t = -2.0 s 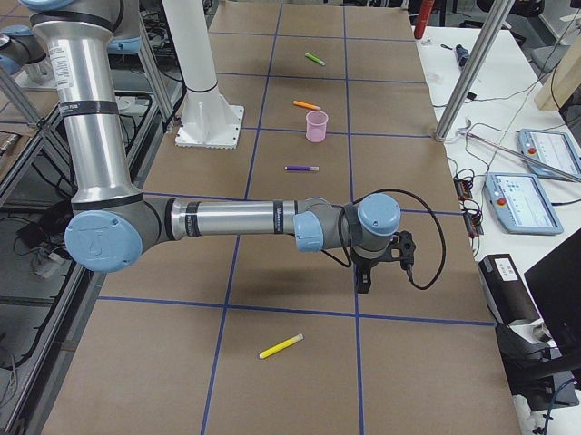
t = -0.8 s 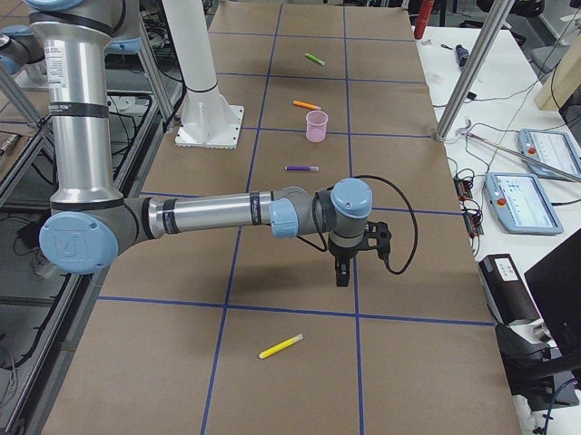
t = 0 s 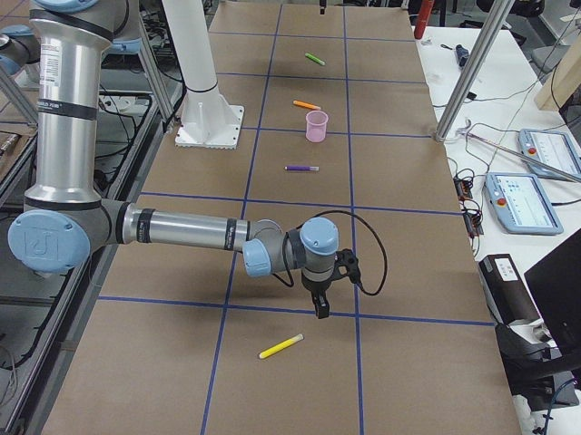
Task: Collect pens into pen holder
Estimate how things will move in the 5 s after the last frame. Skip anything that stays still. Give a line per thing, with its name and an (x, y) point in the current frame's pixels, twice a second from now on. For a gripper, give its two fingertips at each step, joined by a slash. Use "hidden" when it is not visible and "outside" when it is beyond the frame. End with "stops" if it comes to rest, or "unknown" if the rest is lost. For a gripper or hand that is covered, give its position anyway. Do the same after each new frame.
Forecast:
yellow pen: (281, 346) (281, 346) (281, 346) (281, 346) (281, 346) (281, 345) (283, 339) (286, 333) (290, 322) (318, 245) (346, 168)
robot's left gripper: (325, 9)/(323, 15) (325, 9)/(323, 15) (325, 9)/(323, 15) (325, 9)/(323, 15) (325, 9)/(323, 15) (325, 9)/(323, 15) (325, 10)/(323, 15) (325, 9)/(323, 15) (328, 11)/(325, 17) (334, 26)/(330, 33) (333, 34)/(329, 43)
robot's right gripper: (311, 286)/(319, 315) (307, 310)/(319, 337) (303, 320)/(314, 346) (287, 332)/(296, 353) (284, 336)/(291, 353) (282, 336)/(289, 352) (280, 339)/(285, 351) (280, 343)/(283, 349) (296, 313)/(298, 318) (348, 245)/(348, 250) (368, 161)/(367, 165)

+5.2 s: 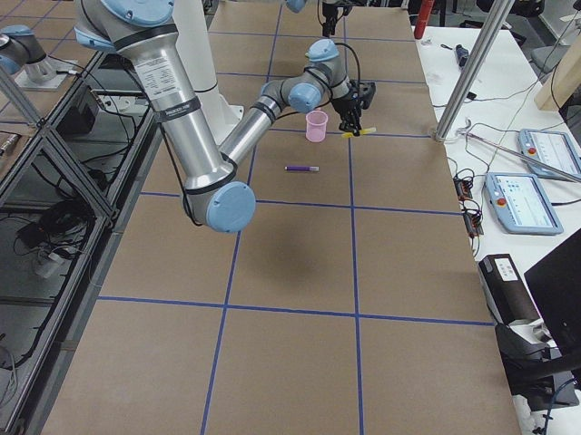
yellow pen: (359, 132) (347, 126) (335, 119) (324, 112) (319, 119) (317, 125) stops
robot's left gripper: (333, 36)/(328, 44) (334, 38)/(327, 46) (334, 38)/(327, 46) (334, 39)/(328, 47) (331, 44)/(323, 52) (326, 52)/(317, 59) (326, 54)/(316, 59) (325, 56)/(318, 61) (325, 57)/(317, 61) (322, 59)/(316, 62) (319, 61)/(317, 62)
robot's right gripper: (360, 133)/(358, 136) (342, 107)/(340, 110) (332, 108)/(330, 111) (324, 111)/(322, 115) (323, 104)/(317, 118) (334, 121)/(331, 138) (339, 138)/(339, 155) stops

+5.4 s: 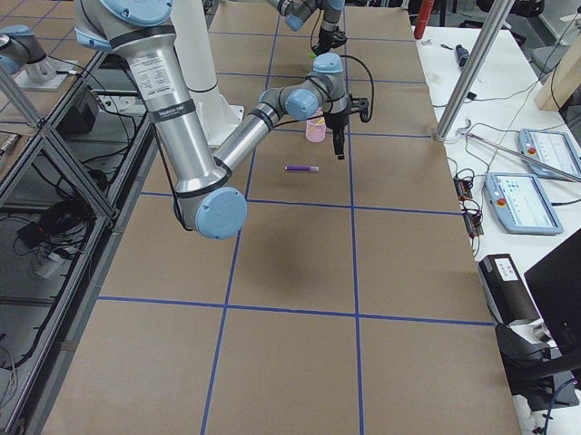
green pen: (317, 59) (328, 69) (332, 86) (334, 102) (331, 106) (324, 116) (317, 124) hidden hidden hidden hidden
robot's left gripper: (321, 61)/(319, 62) (332, 68)/(330, 70) (336, 88)/(333, 90) (339, 103)/(337, 105) (334, 108)/(331, 110) (330, 111)/(325, 115) (342, 83)/(331, 91) (352, 45)/(342, 53) (354, 36)/(344, 44) stops
robot's right gripper: (342, 142)/(342, 159) (349, 153)/(350, 171) (356, 169)/(357, 188) (359, 177)/(361, 197) (360, 179)/(362, 200) (360, 179)/(361, 200) (354, 167)/(353, 187) (332, 150)/(329, 168) (310, 152)/(306, 168) (304, 160)/(301, 174) (303, 166)/(301, 175)

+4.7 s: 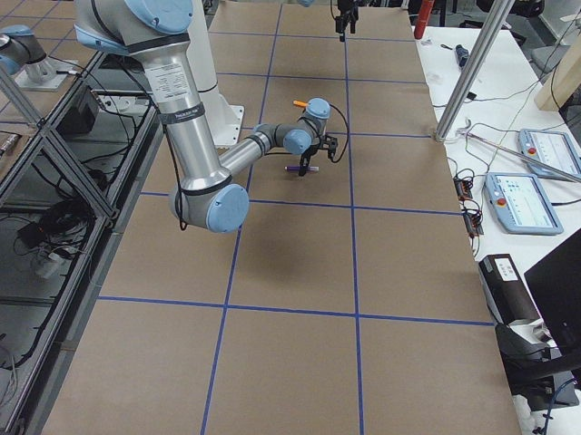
purple pen: (301, 168) (307, 160) (313, 153) (319, 143) (327, 119) (325, 116) (322, 117) (319, 123) hidden hidden hidden
robot's left gripper: (353, 35)/(343, 42) (353, 34)/(343, 42) (353, 34)/(343, 41) (353, 36)/(343, 44) (352, 39)/(342, 47) (352, 42)/(342, 49) (347, 48)/(338, 55) (330, 67)/(321, 74) (320, 88)/(311, 97) (316, 98)/(308, 107) (314, 101)/(307, 109)
robot's right gripper: (304, 162)/(301, 175) (302, 166)/(301, 174) (304, 164)/(303, 167) (320, 143)/(319, 147) (327, 119)/(326, 122) (326, 113)/(324, 116) (324, 113)/(320, 120) (324, 117)/(317, 133) (342, 153)/(340, 173) (346, 172)/(346, 194) (346, 173)/(346, 196)

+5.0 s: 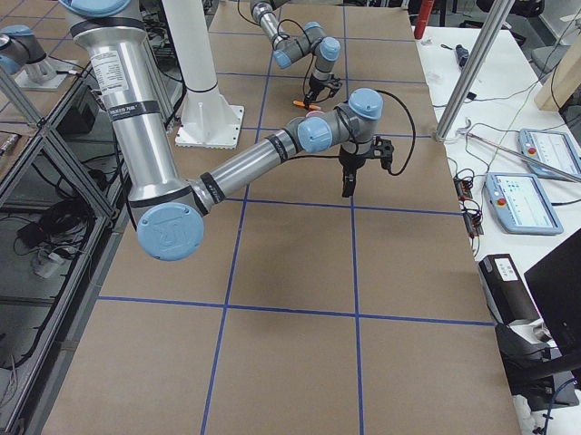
orange pen: (307, 105) (307, 105) (307, 104) (309, 104) (315, 101) (321, 98) (324, 99) (321, 108) (318, 117) (316, 124) (316, 124)
robot's left gripper: (314, 101)/(307, 109) (313, 103)/(307, 109) (312, 104)/(308, 109) (312, 104)/(311, 106) (320, 97)/(319, 99) (331, 90)/(329, 92) (325, 102)/(324, 104) (325, 107)/(324, 109) (329, 104)/(322, 113) (341, 72)/(333, 85) (348, 25)/(341, 35)
robot's right gripper: (346, 173)/(346, 196) (346, 173)/(346, 196) (346, 173)/(346, 195) (347, 173)/(346, 196) (348, 173)/(348, 196) (350, 172)/(349, 195) (350, 172)/(350, 195) (350, 173)/(349, 196) (351, 173)/(350, 196) (361, 193)/(362, 217) (373, 231)/(377, 260)

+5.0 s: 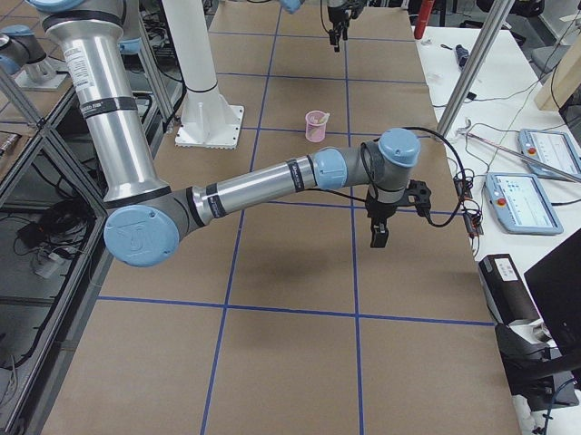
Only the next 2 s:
robot's left gripper: (348, 29)/(340, 39) (340, 3)/(337, 9) outside/(334, 1) stops
robot's right gripper: (373, 227)/(377, 256) (373, 260)/(376, 293) (369, 273)/(372, 306) (370, 271)/(374, 303) (367, 267)/(373, 299)

